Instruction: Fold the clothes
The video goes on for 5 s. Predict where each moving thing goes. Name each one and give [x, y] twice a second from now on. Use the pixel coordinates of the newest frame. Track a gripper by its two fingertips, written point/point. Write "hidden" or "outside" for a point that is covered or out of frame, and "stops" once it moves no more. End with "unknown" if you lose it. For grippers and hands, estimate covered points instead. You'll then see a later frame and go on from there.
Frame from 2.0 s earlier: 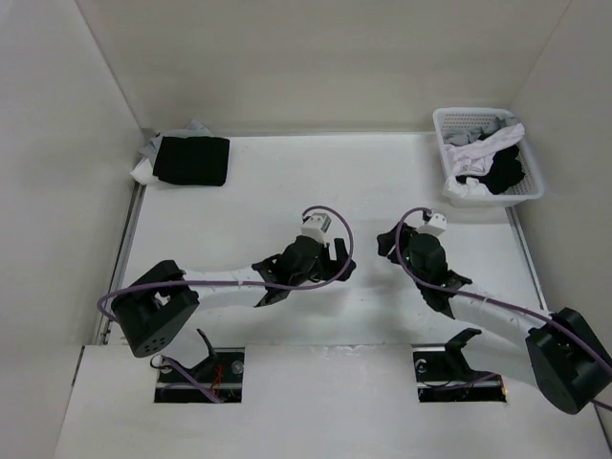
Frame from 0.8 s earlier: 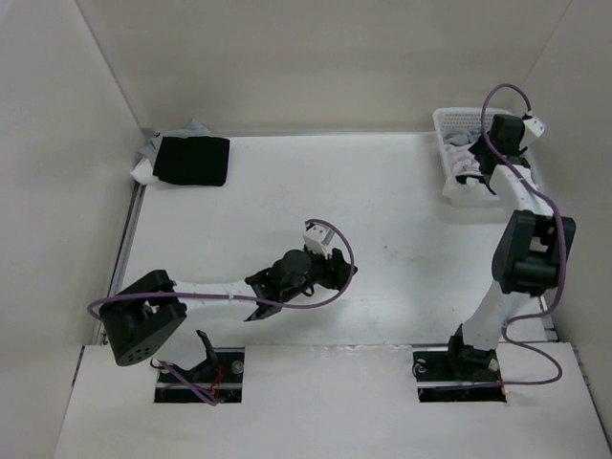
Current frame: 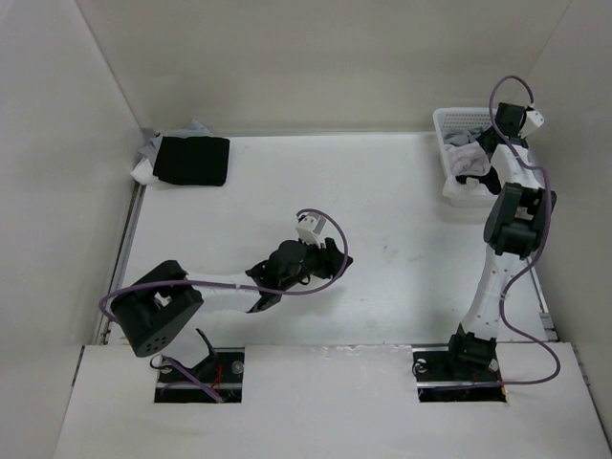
white tank top: [481, 152] [479, 155] [422, 186] [365, 219] [307, 251] [302, 253] stops
robot's left gripper: [338, 253]/[351, 258] [336, 252]/[350, 256] [313, 232]/[326, 234] [251, 210]/[264, 206] [244, 225]/[258, 219] [251, 233]/[265, 225] [256, 221]/[266, 213] [252, 238]/[259, 230] [255, 243]/[262, 235] stops
robot's right gripper: [487, 142]/[494, 149] [491, 151]/[491, 151] [480, 82]/[480, 82] [389, 157]/[389, 157] [313, 169]/[317, 169] [320, 193]/[325, 194] [301, 203]/[308, 203] [287, 202]/[297, 199] [293, 207]/[296, 206] [295, 205]/[296, 205] [290, 206]/[299, 203]

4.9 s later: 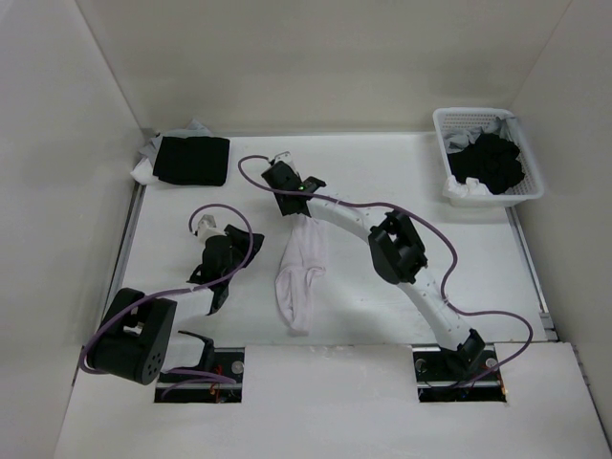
white tank top: [302, 253] [302, 253] [303, 256] [305, 257] [305, 249] [305, 195] [307, 209] [309, 224] stops
robot's left gripper: [254, 243]/[261, 235] [250, 243]/[257, 235] [251, 241]/[257, 233] [254, 243]/[260, 235] [255, 245]/[262, 237] [253, 238]/[259, 230] [239, 235]/[246, 227] [234, 250]/[241, 243] [223, 256]/[231, 247] [229, 254]/[237, 246] [245, 269]/[255, 262]
robot's right gripper: [290, 206]/[299, 203] [298, 211]/[301, 209] [309, 196]/[309, 196] [306, 189]/[318, 187] [319, 197]/[319, 197] [320, 94]/[320, 94] [325, 298]/[338, 294] [281, 289]/[289, 287] [255, 287]/[261, 284] [265, 291]/[270, 289] [274, 287]/[274, 287]

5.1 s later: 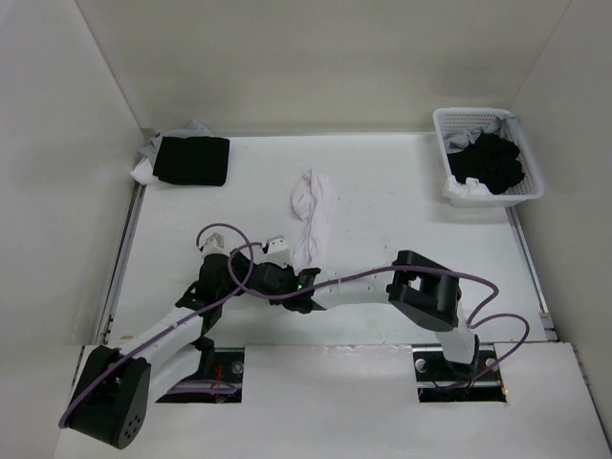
white tank top: [310, 228] [310, 230] [309, 231] [304, 236] [304, 235] [304, 234] [303, 237] [298, 250] [297, 251] [299, 250] [295, 222]
robot's left gripper: [253, 274]/[262, 268] [264, 274]/[269, 271] [270, 273]/[272, 271] [250, 256]/[251, 254] [252, 258]/[253, 256] [252, 260]/[253, 259] [250, 261]/[251, 260] [244, 256]/[245, 254] [243, 254]/[244, 253] [242, 249]/[243, 247] [202, 176]/[203, 175]
robot's right gripper: [276, 288]/[276, 288] [279, 290]/[279, 290] [279, 290]/[279, 290] [298, 282]/[298, 282] [259, 285]/[267, 283] [255, 269]/[264, 266] [274, 281]/[274, 281] [352, 313]/[360, 313] [315, 300]/[325, 300] [313, 295]/[313, 295] [408, 192]/[408, 192]

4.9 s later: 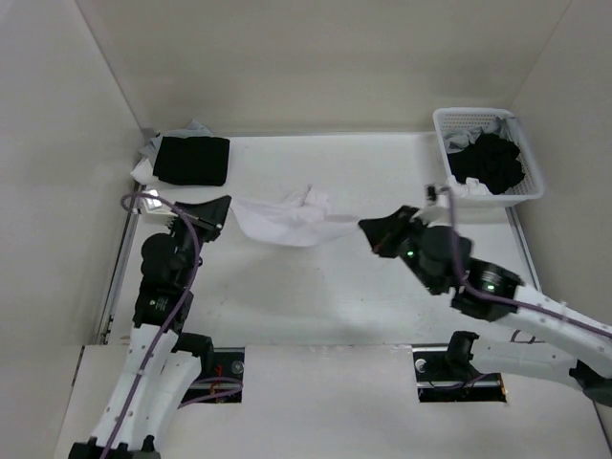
white tank top: [295, 220] [298, 228] [298, 211] [301, 225] [304, 240] [306, 248] [306, 224] [307, 199] stops
robot's left gripper: [227, 197]/[228, 196] [176, 161]/[177, 161] [217, 122]/[218, 121] [173, 60]/[174, 58] [215, 221]/[216, 220] [223, 264]/[224, 263] [240, 168]/[242, 166] [245, 154]/[253, 145] [238, 226]/[246, 217] [241, 229]/[244, 224] [242, 227]/[243, 225]
robot's right gripper: [360, 220]/[360, 220] [423, 175]/[423, 175] [374, 100]/[374, 100] [406, 31]/[406, 31] [371, 242]/[371, 242] [366, 313]/[366, 313] [368, 187]/[368, 187] [365, 152]/[375, 157] [357, 227]/[360, 228] [358, 241]/[367, 244] [354, 236]/[361, 241]

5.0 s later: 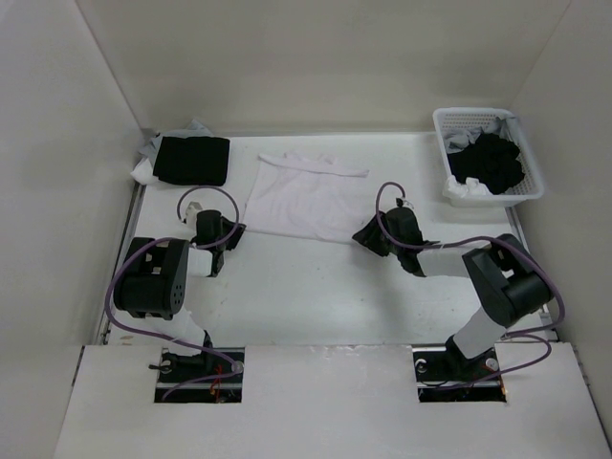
white tank top: [307, 199] [299, 221] [291, 244] [287, 263] [309, 267] [312, 238] [311, 219] [312, 228] stops
robot's left gripper: [242, 227]/[243, 225] [241, 227]/[242, 225] [232, 210]/[233, 208] [181, 213]/[182, 213] [225, 230]/[226, 228] [243, 176]/[244, 175] [238, 207]/[239, 205] [238, 243]/[240, 241] [258, 228]/[264, 223] [271, 221]/[276, 216] [270, 219]/[275, 215]
robot's right gripper: [354, 237]/[362, 241] [355, 239]/[357, 240] [363, 239]/[363, 239] [398, 263]/[398, 263] [397, 226]/[397, 226] [371, 167]/[371, 167] [380, 202]/[380, 202] [380, 246]/[380, 246] [374, 233]/[384, 239] [366, 228]/[369, 231] [378, 222]/[378, 222]

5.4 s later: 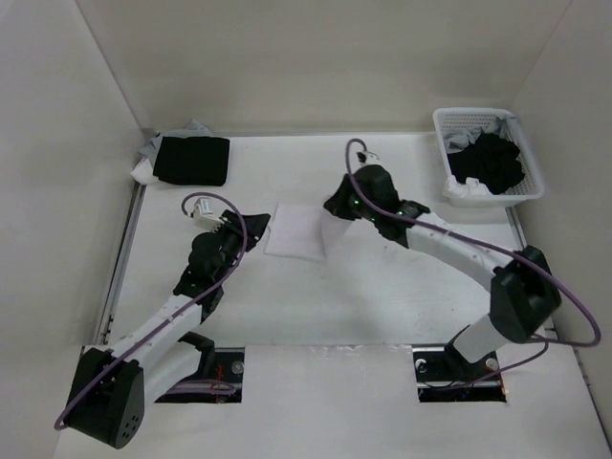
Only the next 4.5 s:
robot's left gripper: [262, 218]/[267, 214] [243, 222]/[247, 218] [270, 237]/[276, 232] [263, 250]/[273, 243] [260, 249]/[264, 246] [257, 241]/[264, 236] [285, 213]/[293, 208] [263, 218]/[270, 209] [255, 227]/[268, 217] [232, 254]/[250, 242]
robot's right gripper: [326, 204]/[326, 204] [281, 223]/[286, 223] [301, 205]/[301, 205] [304, 199]/[315, 200] [309, 203]/[309, 203] [311, 201]/[323, 202] [318, 227]/[318, 227] [318, 237]/[322, 237] [328, 220]/[345, 220] [370, 228]/[388, 233]

